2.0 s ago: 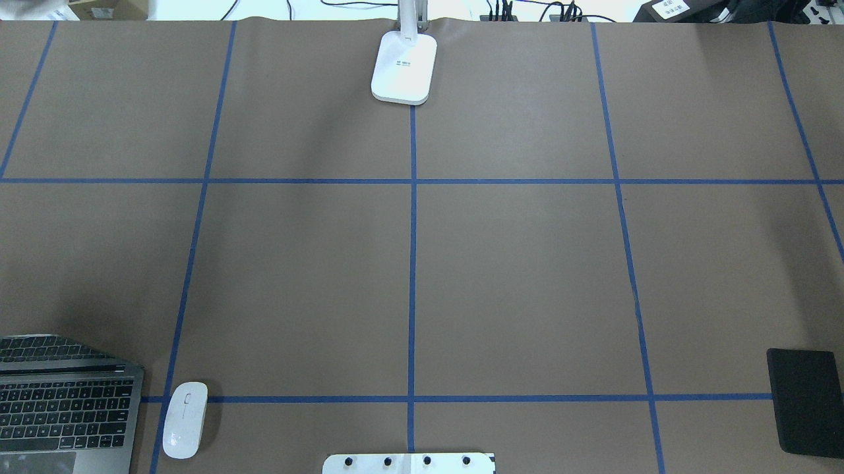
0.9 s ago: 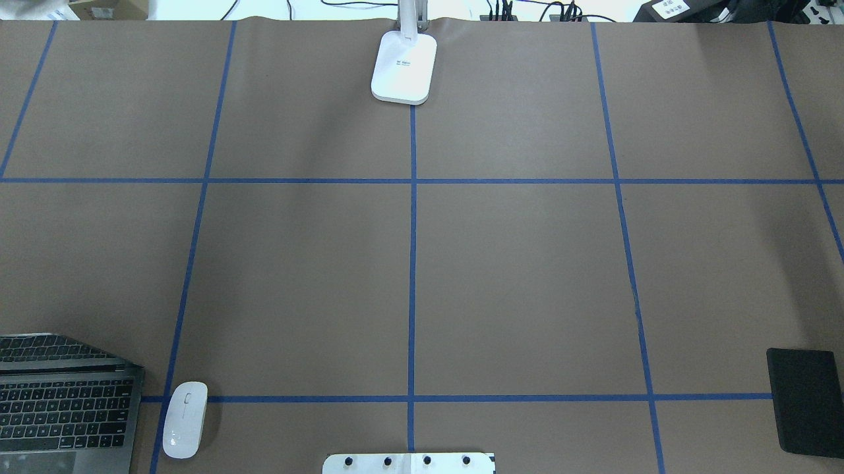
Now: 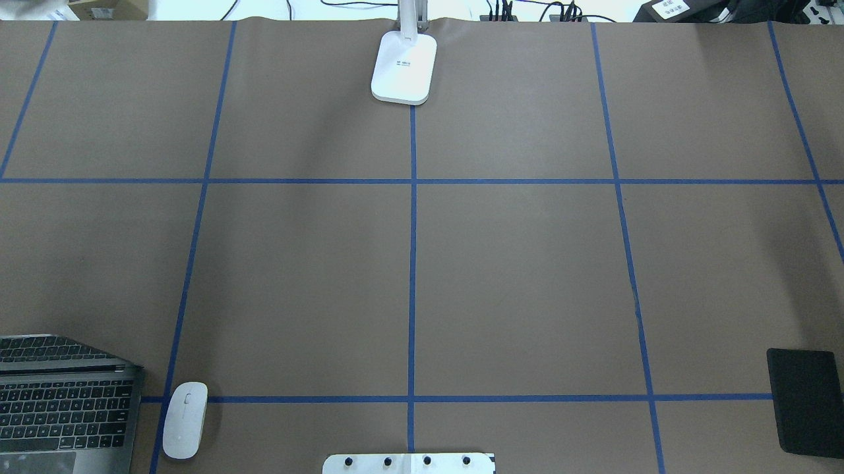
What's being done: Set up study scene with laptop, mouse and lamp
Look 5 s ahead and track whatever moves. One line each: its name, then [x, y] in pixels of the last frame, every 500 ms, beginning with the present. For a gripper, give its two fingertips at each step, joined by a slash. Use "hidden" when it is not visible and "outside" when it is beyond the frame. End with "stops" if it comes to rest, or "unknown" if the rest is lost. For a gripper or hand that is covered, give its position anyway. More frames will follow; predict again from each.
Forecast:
open grey laptop: [53, 408] [53, 408] [53, 408] [53, 408] [53, 408] [53, 407] [53, 407] [51, 407] [54, 421] [63, 422] [114, 378]
robot's left gripper: outside outside outside outside outside outside outside outside outside [6, 359]/[8, 355] [48, 317]/[51, 313]

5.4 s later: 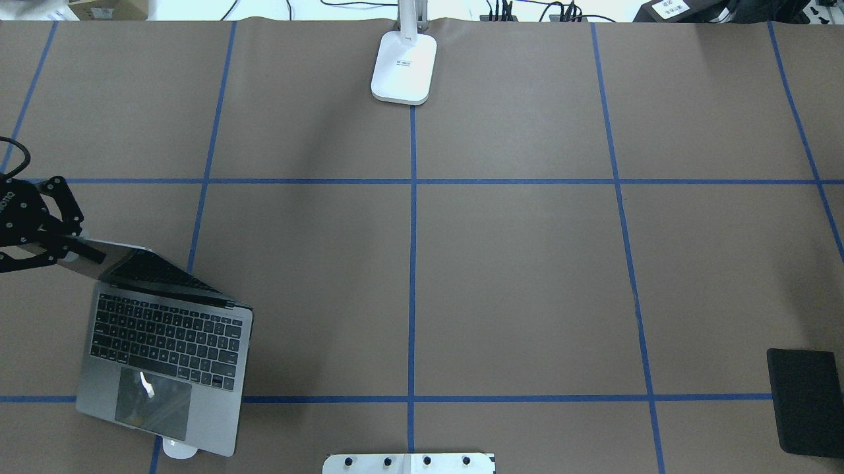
open grey laptop: [156, 342] [210, 284] [254, 216] [300, 188] [342, 170] [363, 159] [383, 147] [386, 140] [388, 135] stops
robot's left gripper: [102, 262]/[105, 258] [161, 204]/[163, 201] [226, 141]/[228, 137] [288, 115]/[289, 111] [347, 109]/[348, 106] [367, 107]/[367, 103] [386, 91]/[386, 87] [394, 86]/[394, 83] [379, 103]/[383, 71] [291, 113]/[305, 55] [180, 96]/[207, 37]

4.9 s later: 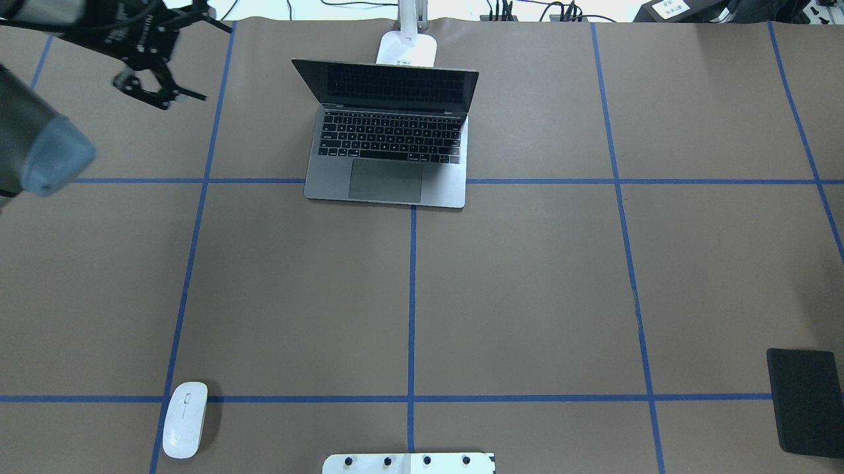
black mouse pad: [807, 402] [807, 402] [807, 402] [807, 402] [807, 402] [803, 404] [797, 405] [770, 370] [733, 312] [673, 247] [598, 211]
robot's left gripper: [205, 95]/[228, 35] [149, 105]/[182, 52] [151, 105]/[186, 52] [152, 104]/[188, 51] [153, 106]/[190, 53] [154, 106]/[190, 54] [154, 107]/[191, 55] [145, 116]/[183, 69] [115, 129]/[155, 94] [93, 135]/[133, 107] [87, 137]/[127, 111]
robot's right gripper: outside outside outside outside [819, 369]/outside [800, 371]/[828, 374] [803, 375]/[811, 375] [785, 345]/[785, 345] [757, 276]/[758, 277] [689, 212]/[689, 212] [610, 170]/[611, 170]

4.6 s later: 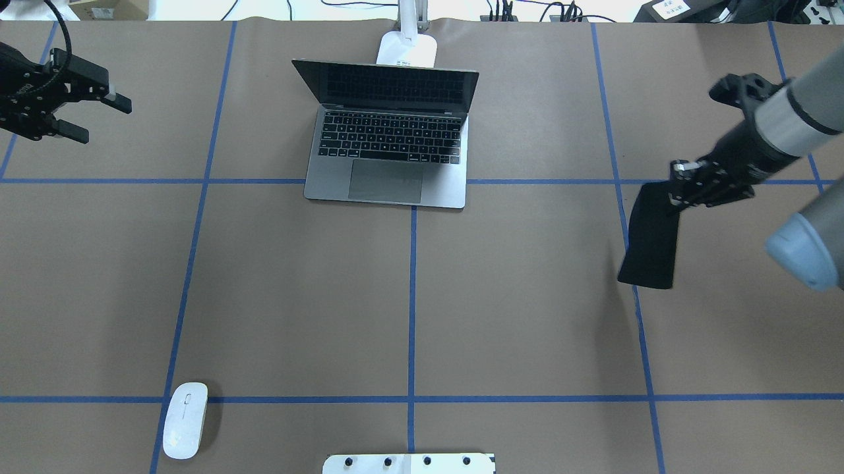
black mouse pad: [651, 234] [590, 211] [556, 211] [527, 202] [527, 220] stops
robot's left gripper: [91, 136]/[131, 109] [87, 137]/[126, 111] [84, 140]/[123, 114] [83, 140]/[123, 114] [83, 143]/[123, 117] [93, 176]/[136, 154] [137, 251]/[183, 236] [168, 339]/[219, 330] [171, 401]/[226, 399] [152, 412]/[208, 415] [147, 411]/[202, 416]
robot's right gripper: [669, 200]/[670, 200] [599, 168]/[600, 168] [566, 161]/[567, 161] [550, 150]/[559, 151] [529, 141]/[585, 147] [539, 152]/[598, 158] [584, 192]/[643, 194] [627, 219]/[685, 215] [641, 222]/[699, 216] stops

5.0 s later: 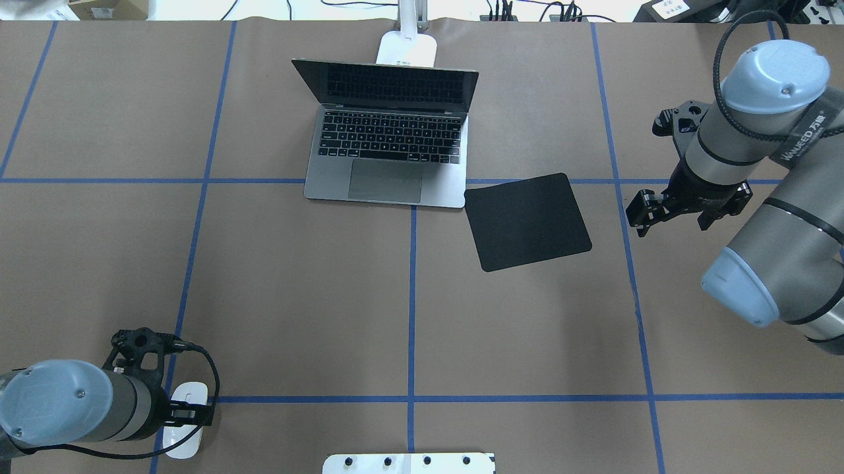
white computer mouse: [185, 420] [185, 420] [184, 420] [179, 420] [179, 419] [237, 365] [299, 314] [365, 277] [445, 242] [504, 223] [513, 228]
robot's left gripper: [147, 411]/[202, 415] [150, 412]/[206, 416] [150, 412]/[205, 416] [155, 412]/[204, 416] [167, 412]/[202, 415] [217, 366]/[251, 368] [286, 307]/[320, 307] [347, 275]/[380, 272] [426, 241]/[460, 233] [481, 217]/[514, 208] [497, 230]/[528, 221]
robot's right gripper: [643, 221]/[701, 215] [643, 220]/[701, 214] [642, 219]/[701, 213] [642, 219]/[701, 213] [642, 218]/[700, 213] [645, 217]/[703, 212] [675, 201]/[732, 191] [740, 182]/[794, 168] [804, 185]/outside [828, 179]/outside [833, 170]/outside

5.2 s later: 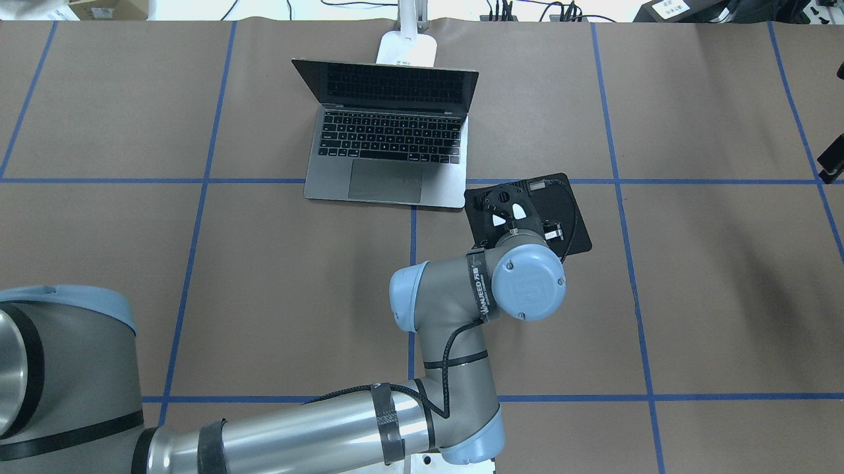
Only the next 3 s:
robot's left gripper: [499, 235]/[531, 227] [498, 240]/[548, 229] [419, 224]/[473, 218] [280, 163]/[337, 163] [109, 109]/[167, 114] outside/[1, 97] outside
robot's right gripper: [834, 169]/outside [839, 163]/outside [843, 154]/outside outside outside outside outside

